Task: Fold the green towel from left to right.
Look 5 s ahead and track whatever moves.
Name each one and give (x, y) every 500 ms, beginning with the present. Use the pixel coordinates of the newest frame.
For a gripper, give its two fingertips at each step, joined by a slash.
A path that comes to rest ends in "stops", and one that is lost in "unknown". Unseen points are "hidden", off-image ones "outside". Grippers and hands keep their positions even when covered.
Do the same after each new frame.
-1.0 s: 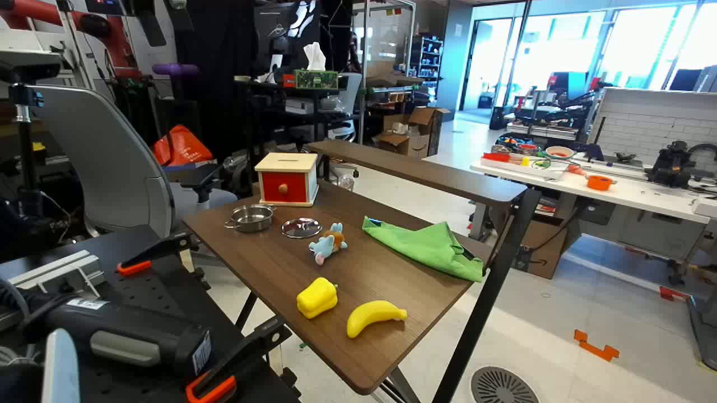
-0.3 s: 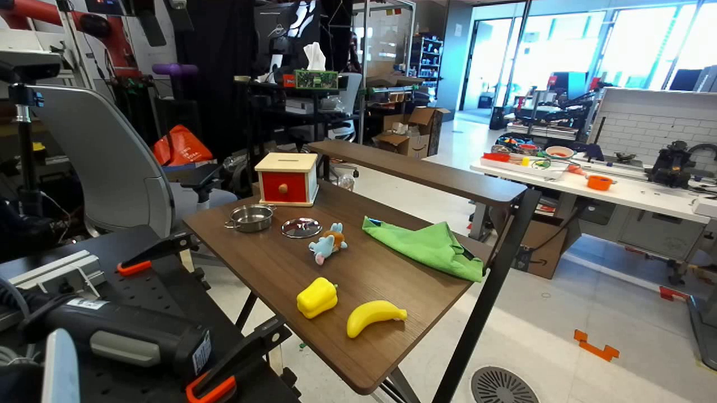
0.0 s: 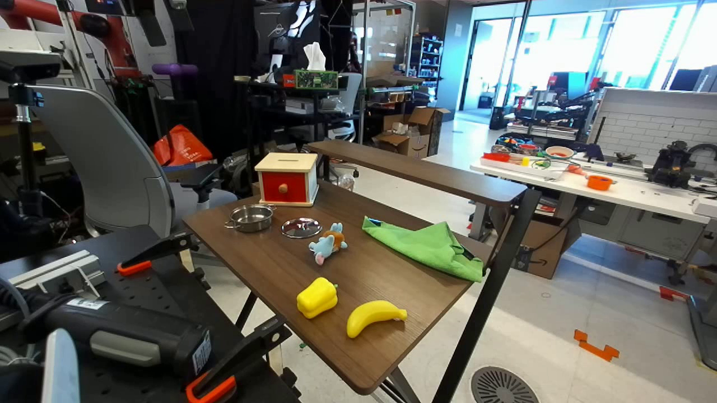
green towel: (426, 246) (426, 246) (426, 246) (426, 246) (426, 246) (426, 246) (426, 246) (424, 246) (422, 245) (412, 242) (378, 232)
gripper: (186, 29)/(162, 43) (214, 31)/(191, 40) (297, 69)/(274, 67) (354, 136)/(332, 126) (362, 184)/(341, 172) (372, 204)/(351, 193) (377, 215)/(357, 203) (376, 227)/(359, 217) (376, 226)/(372, 223) (359, 218)/(358, 217) (329, 199)/(328, 199)

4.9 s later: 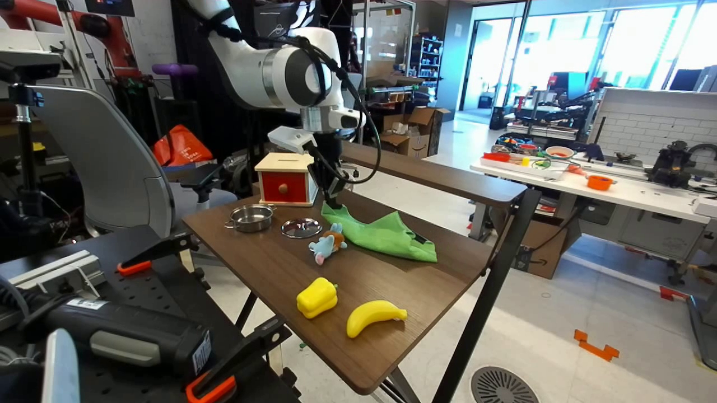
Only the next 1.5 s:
green towel: (380, 234) (373, 228) (381, 237) (390, 246)
gripper: (332, 206)/(331, 205) (345, 188)/(344, 187) (378, 216)/(377, 216) (387, 256)/(387, 255)

